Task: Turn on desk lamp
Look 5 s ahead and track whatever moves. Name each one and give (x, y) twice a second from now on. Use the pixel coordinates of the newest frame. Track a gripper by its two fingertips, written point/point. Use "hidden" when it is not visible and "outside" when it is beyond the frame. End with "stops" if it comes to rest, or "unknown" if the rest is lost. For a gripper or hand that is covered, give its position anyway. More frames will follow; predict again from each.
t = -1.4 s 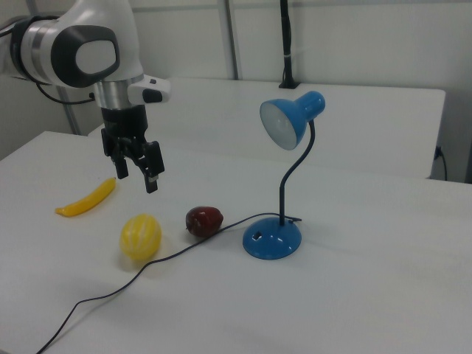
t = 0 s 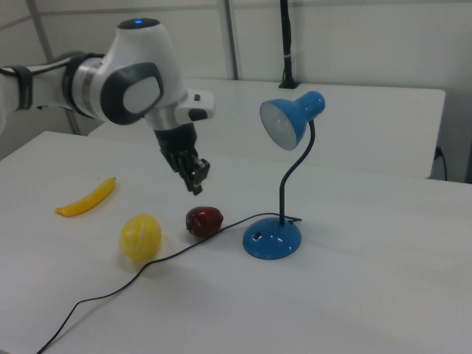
gripper: (198, 193)/(192, 189) (236, 197)/(232, 195) (253, 207)/(249, 204) (256, 223)/(252, 221) (259, 226)/(256, 223) (259, 229)/(256, 227) (257, 229)/(257, 229) (259, 230)/(259, 229) stops

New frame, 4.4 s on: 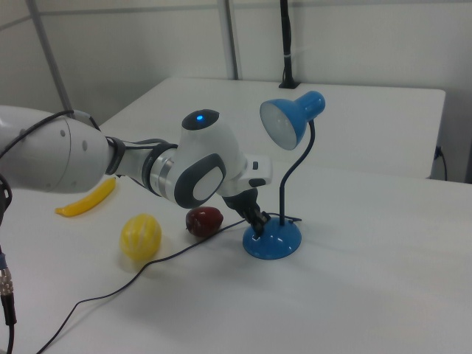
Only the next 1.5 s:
gripper: (260, 231)/(260, 231) (261, 232)/(261, 232) (260, 227)/(260, 227) (195, 200)/(194, 199)

